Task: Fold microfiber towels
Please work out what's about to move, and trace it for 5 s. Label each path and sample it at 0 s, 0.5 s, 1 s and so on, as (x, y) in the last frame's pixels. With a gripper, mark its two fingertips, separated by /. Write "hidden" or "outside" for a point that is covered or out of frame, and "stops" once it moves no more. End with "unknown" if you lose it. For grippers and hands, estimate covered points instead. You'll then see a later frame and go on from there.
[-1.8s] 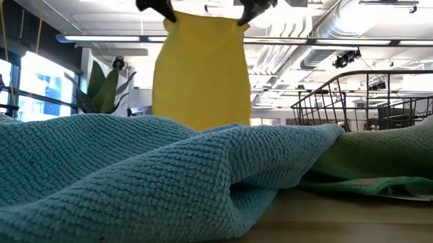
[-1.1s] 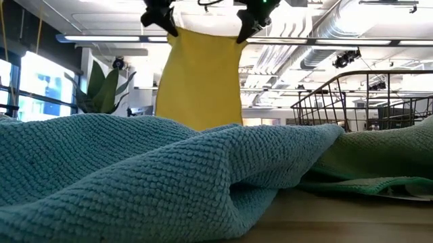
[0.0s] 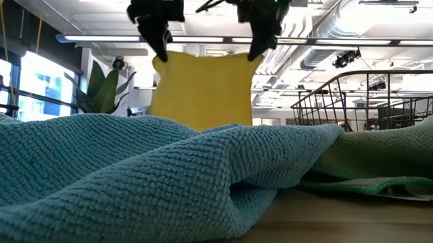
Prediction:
yellow microfiber towel: (203, 101) (204, 113) (211, 78) (205, 72) (216, 82) (210, 91) (208, 97) (209, 84) (210, 81) (203, 91) (204, 98)
robot's left gripper: (164, 61)/(164, 61) (158, 80)/(158, 80) (177, 22)/(177, 22) (181, 2)/(181, 2) (176, 29)/(176, 29) (175, 37)/(175, 37) (173, 42)/(173, 42) (168, 28)/(168, 28) (176, 24)/(176, 24) (175, 39)/(175, 39) (159, 67)/(159, 67)
robot's right gripper: (250, 62)/(250, 62) (258, 81)/(258, 81) (242, 17)/(242, 17) (243, 17)/(243, 17) (246, 28)/(246, 28) (253, 46)/(253, 46) (269, 76)/(269, 76) (241, 25)/(241, 25) (237, 22)/(237, 22) (240, 57)/(240, 57) (249, 46)/(249, 46)

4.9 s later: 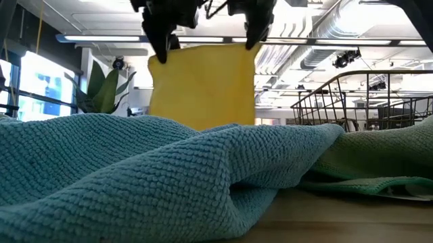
yellow microfiber towel: (204, 97) (206, 103) (208, 109) (207, 115) (203, 123) hidden hidden hidden hidden hidden hidden
robot's left gripper: (163, 63)/(163, 63) (159, 64)/(159, 64) (147, 51)/(147, 51) (151, 84)/(151, 84) (151, 117)/(151, 117) (156, 130)/(156, 130) (154, 137)/(154, 137) (150, 133)/(149, 135) (138, 131)/(139, 129) (135, 117)/(138, 110) (138, 116)/(141, 112)
robot's right gripper: (248, 49)/(248, 49) (263, 79)/(263, 79) (285, 83)/(285, 83) (265, 89)/(265, 89) (247, 110)/(247, 110) (245, 131)/(245, 131) (241, 130)/(241, 130) (249, 127)/(249, 125) (255, 118)/(258, 121) (269, 145)/(266, 144) (250, 162)/(246, 159)

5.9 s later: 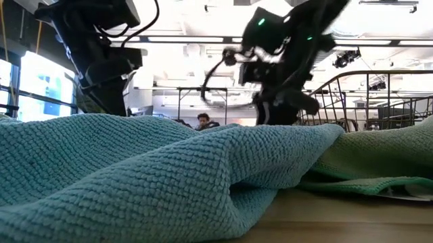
robot's left gripper: (123, 121)/(127, 122) (125, 122)/(124, 123) (97, 138)/(108, 136) (98, 159)/(110, 154) (110, 137)/(121, 131) (82, 138)/(93, 134) (83, 149)/(98, 140) (81, 157)/(104, 143) (96, 162)/(118, 147) (100, 160)/(102, 159) (89, 159)/(89, 159)
robot's right gripper: (259, 145)/(254, 141) (253, 131)/(250, 125) stops

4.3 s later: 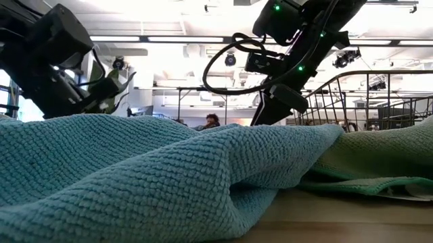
yellow microfiber towel: hidden hidden hidden (160, 139) (168, 133) (190, 133) (206, 135) (214, 138) hidden hidden hidden
robot's left gripper: (96, 162)/(110, 154) (99, 160)/(99, 159) (67, 153)/(67, 153) (72, 120)/(72, 120) (129, 101)/(129, 101) (179, 104)/(179, 104) (208, 120)/(208, 120) (221, 123)/(226, 120) (210, 121)/(226, 109) (178, 133)/(174, 133) (176, 156)/(160, 170)

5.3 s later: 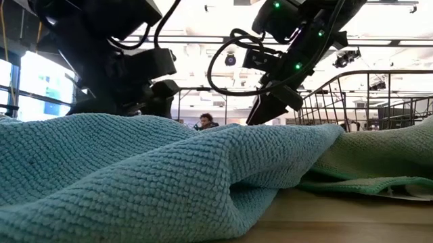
robot's left gripper: (180, 153)/(166, 170) (195, 141)/(194, 152) (201, 121)/(203, 126) (199, 129)/(199, 133) (192, 137)/(194, 137) (193, 145)/(194, 146) (187, 156)/(188, 157) (174, 162)/(181, 160) (192, 131)/(202, 123) (211, 123)/(209, 122) (203, 164)/(205, 168)
robot's right gripper: (248, 128)/(247, 124) (248, 128)/(247, 124) (247, 127)/(247, 123) (237, 119)/(236, 114) (211, 91)/(220, 103) (212, 97)/(222, 110) (212, 96)/(222, 110) (215, 102)/(225, 114) (223, 114)/(233, 123) stops

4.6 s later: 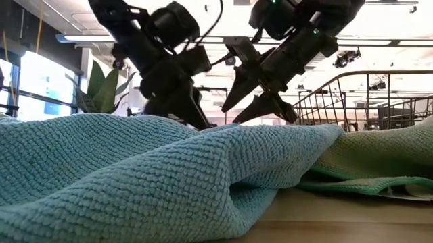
yellow microfiber towel: hidden hidden hidden hidden hidden hidden hidden hidden (225, 113) (244, 72) (269, 22)
robot's left gripper: (211, 130)/(208, 130) (198, 161)/(203, 165) (175, 152)/(185, 153) (170, 131)/(180, 131) (168, 136)/(176, 136) (152, 152)/(162, 153) (159, 151)/(170, 150) (167, 138)/(177, 135) (169, 71)/(177, 59) (159, 74)/(167, 64) (159, 74)/(167, 64)
robot's right gripper: (223, 111)/(233, 123) (223, 112)/(233, 123) (215, 101)/(225, 112) (208, 120)/(220, 131) (203, 143)/(220, 156) (196, 145)/(210, 159) (197, 146)/(207, 156) (201, 150)/(202, 150) (223, 101)/(223, 101) (258, 35)/(258, 35) (267, 0)/(267, 0)

